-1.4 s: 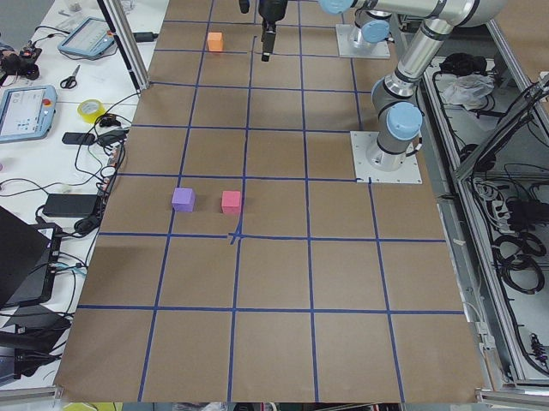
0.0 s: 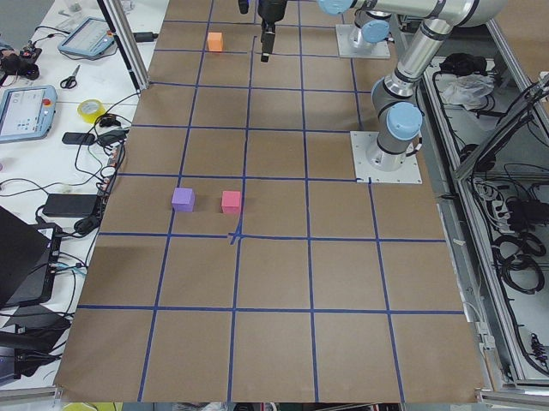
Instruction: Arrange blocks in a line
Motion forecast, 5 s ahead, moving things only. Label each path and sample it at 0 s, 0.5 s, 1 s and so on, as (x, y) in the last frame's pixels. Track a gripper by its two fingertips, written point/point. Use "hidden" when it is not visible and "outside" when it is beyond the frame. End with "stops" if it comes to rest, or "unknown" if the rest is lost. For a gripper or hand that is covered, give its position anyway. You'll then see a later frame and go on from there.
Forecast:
robot's right gripper: outside outside outside outside outside (249, 3)/outside (230, 26)/(232, 16) (220, 39)/(222, 29) (217, 45)/(219, 34) (218, 50)/(220, 40) (212, 48)/(213, 40)

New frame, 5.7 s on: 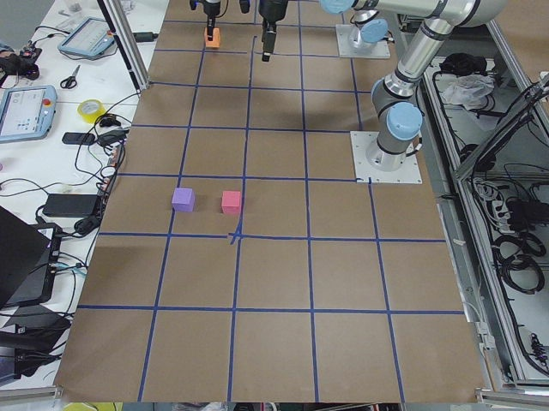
orange block: (212, 38) (214, 48) (219, 64) (223, 76) (224, 82) (225, 88) stops
robot's left gripper: (265, 62)/(264, 45) (265, 62)/(264, 45) (265, 62)/(264, 45) (264, 61)/(263, 44) (261, 66)/(261, 48) (258, 68)/(258, 49) (255, 72)/(255, 52) (240, 82)/(240, 64) (222, 89)/(223, 73) (223, 90)/(224, 76) (226, 95)/(227, 81)
robot's right gripper: (210, 43)/(211, 37) (211, 51)/(212, 44) (218, 72)/(218, 64) (221, 84)/(221, 76) (223, 91)/(223, 84) (224, 95)/(223, 85) (221, 76)/(222, 64) (229, 30)/(231, 19) (247, 5)/outside (249, 2)/outside outside

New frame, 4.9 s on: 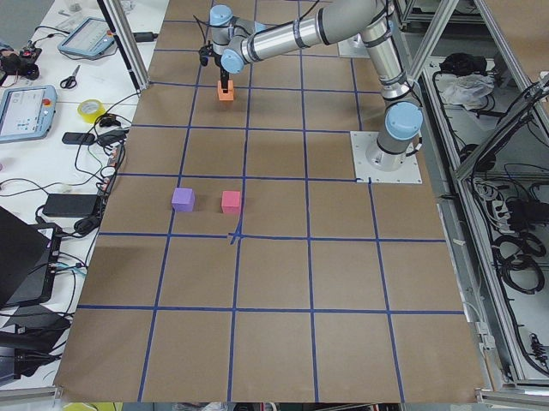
orange block: (226, 91) (225, 91) (225, 91) (220, 95) (214, 116) (210, 158) (207, 193) (207, 194) stops
robot's left gripper: (226, 93)/(226, 79) (227, 97)/(227, 83) (226, 97)/(226, 88) (223, 96)/(223, 89) (207, 123)/(208, 115) (196, 171)/(199, 161) (206, 200)/(208, 189) (206, 200)/(208, 189) (206, 200)/(207, 188) (206, 203)/(208, 191) (206, 205)/(208, 193)
robot's right gripper: (250, 1)/outside outside outside stops

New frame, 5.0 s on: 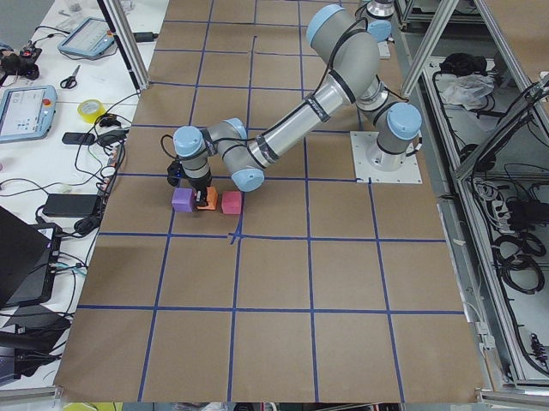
robot's left gripper: (206, 205)/(208, 193) (206, 207)/(209, 195) (207, 208)/(209, 196) (206, 209)/(208, 197) (205, 212)/(209, 192) (206, 199)/(211, 178) (228, 168)/(232, 147) (257, 130)/(260, 109) (259, 102)/(260, 83) (264, 71)/(265, 54) (267, 61)/(269, 45)

